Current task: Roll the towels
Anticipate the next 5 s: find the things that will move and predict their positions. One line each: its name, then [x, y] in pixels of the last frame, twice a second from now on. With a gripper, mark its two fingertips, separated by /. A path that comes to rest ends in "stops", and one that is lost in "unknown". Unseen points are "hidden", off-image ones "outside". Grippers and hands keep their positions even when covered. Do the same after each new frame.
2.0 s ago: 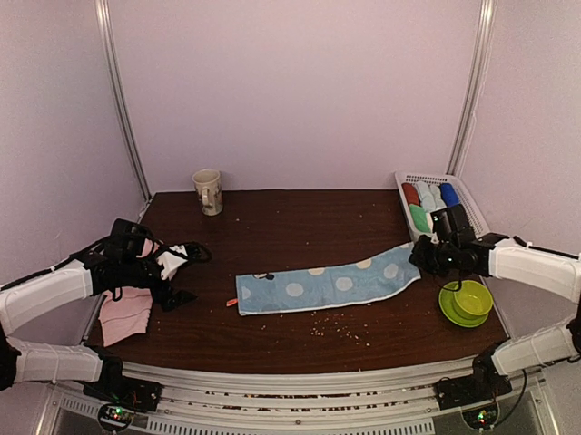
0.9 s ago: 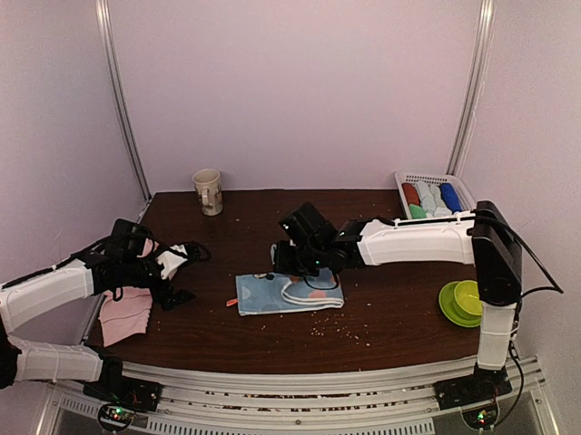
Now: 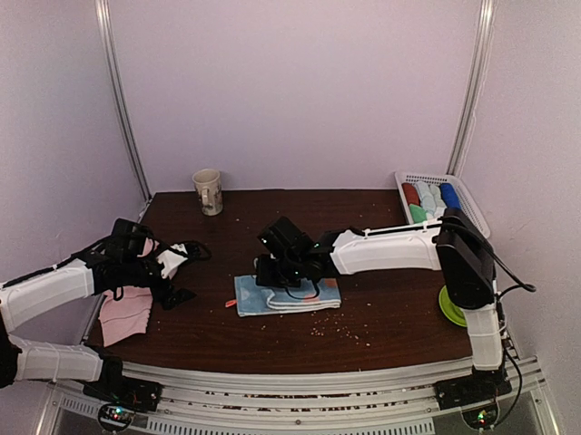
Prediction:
blue polka-dot towel: [289, 294] [280, 296] [275, 298] [267, 299] [266, 296] stops
robot's left gripper: [181, 262]/[194, 294] [181, 262]/[194, 294] [181, 263]/[194, 295] [181, 264]/[195, 296] [187, 258]/[200, 288] [217, 253]/[226, 269] [223, 265]/[229, 275] [225, 275]/[229, 281] [228, 279]/[228, 280] [225, 278]/[225, 278] [219, 286]/[220, 287]
robot's right gripper: [261, 278]/[261, 278] [250, 286]/[250, 286] [245, 284]/[245, 284] [229, 284]/[236, 285] [246, 294]/[259, 294] [304, 272]/[325, 272] [302, 259]/[323, 258] [302, 262]/[323, 260] [302, 266]/[323, 263] stops

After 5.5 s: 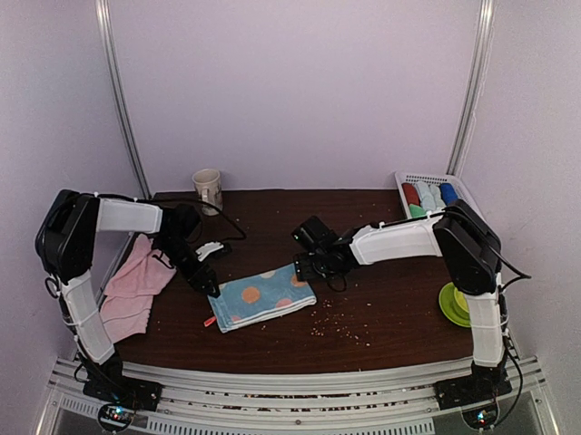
blue polka-dot towel: [261, 297] [260, 297] [258, 299] [252, 303] [247, 305] [246, 305] [256, 299] [273, 292] [292, 286] [311, 279] [309, 276]
robot's left gripper: [209, 286]/[218, 295] [214, 250]/[230, 268] [217, 270]/[232, 291] [207, 273]/[222, 297] [207, 239]/[223, 266] [168, 239]/[188, 264] [163, 240]/[184, 266] stops
robot's right gripper: [300, 268]/[327, 264] [291, 258]/[319, 253] [287, 263]/[315, 257] [293, 268]/[321, 261] [296, 268]/[326, 260] [260, 258]/[287, 242] [269, 276]/[296, 258] [334, 272]/[364, 258] [289, 264]/[319, 245] [283, 270]/[310, 252] [267, 272]/[294, 256]

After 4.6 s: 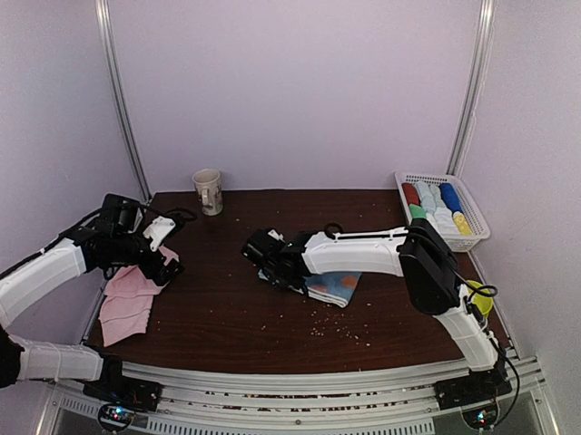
blue polka-dot towel: [313, 278] [308, 276] [320, 265] [324, 262] [324, 262] [324, 262] [324, 262] [324, 262] [317, 267] [309, 273] [304, 275]
robot's left gripper: [162, 243]/[183, 269] [161, 242]/[182, 268] [161, 242]/[182, 268] [212, 227]/[223, 262] [293, 251]/[288, 292] [308, 278]/[297, 302] [309, 281]/[302, 295] [306, 290]/[306, 290] [306, 294]/[306, 295] [283, 300]/[283, 301] [275, 298]/[275, 298]
robot's right gripper: [282, 272]/[308, 254] [268, 269]/[295, 254] [307, 239]/[338, 231] [339, 251]/[373, 245] [361, 266]/[392, 268] [368, 255]/[399, 258] [371, 249]/[401, 253] [371, 250]/[401, 253] [360, 263]/[390, 254] [331, 312]/[350, 274] [327, 328]/[332, 296]

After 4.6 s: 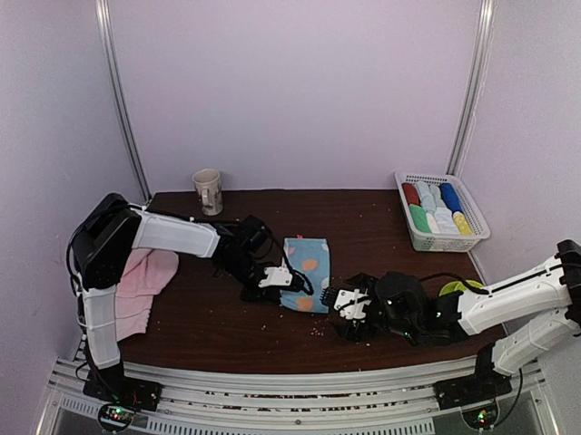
robot's left gripper: [279, 302]/[279, 302] [275, 297]/[275, 297] [275, 299]/[275, 299] [272, 296]/[266, 315] [262, 289]/[253, 323] [269, 285]/[264, 315] [273, 294]/[269, 314] [275, 298]/[274, 306] [273, 301]/[273, 301] [269, 300]/[268, 304] [268, 292]/[265, 305]
robot's right gripper: [331, 320]/[345, 283] [324, 328]/[327, 299] [314, 316]/[315, 304] [313, 308]/[313, 308] [308, 310]/[308, 309] [307, 302]/[307, 302] [309, 306]/[309, 306] stops

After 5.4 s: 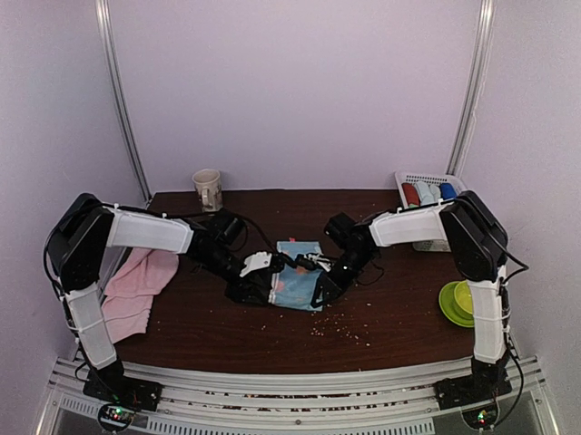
blue polka-dot towel: [297, 276] [296, 274] [296, 272] [295, 267] [295, 264] [296, 263] [296, 263] [296, 263] [294, 261] [290, 260] [286, 264]
robot's left gripper: [270, 289]/[267, 304] [274, 285]/[274, 294] [273, 292]/[273, 292] [272, 289]/[272, 289] [276, 285]/[276, 286] [276, 286]/[276, 286] [276, 286]/[276, 286] [276, 286]/[276, 286] [275, 286]/[275, 286] [257, 277]/[260, 292] [237, 267]/[238, 299]
robot's right gripper: [314, 305]/[314, 305] [312, 302]/[312, 301] [311, 301]/[311, 301] [313, 289]/[319, 286] [336, 293]/[346, 276] [329, 311]/[331, 295] [319, 303]/[317, 288] [315, 293]/[313, 281] [311, 285]/[311, 284] [307, 289]/[306, 288] [302, 295]/[302, 294]

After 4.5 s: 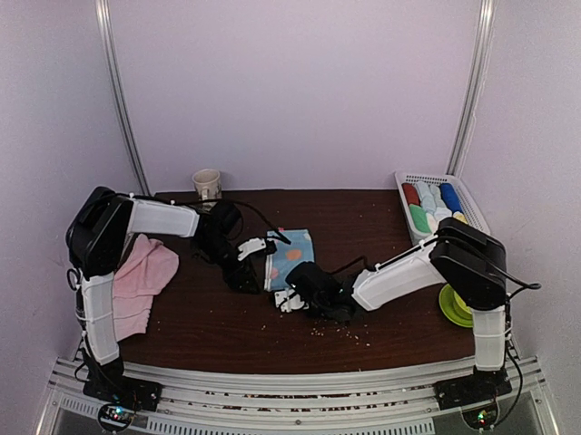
blue polka-dot towel: [290, 260] [286, 264] [284, 268] [283, 273] stops
robot's left gripper: [255, 276]/[259, 292] [236, 267]/[237, 300] [246, 276]/[242, 305] [254, 287]/[250, 310] [258, 287]/[254, 308] [259, 299]/[259, 301] stops
robot's right gripper: [306, 289]/[306, 288] [302, 295]/[302, 294] [294, 298]/[294, 297] [292, 309]/[292, 308] [293, 311]/[293, 310] [293, 312]/[294, 309] [312, 300]/[316, 281] [319, 320]/[321, 294] [300, 316]/[300, 294] [290, 308]/[290, 294] [292, 303]/[292, 289]

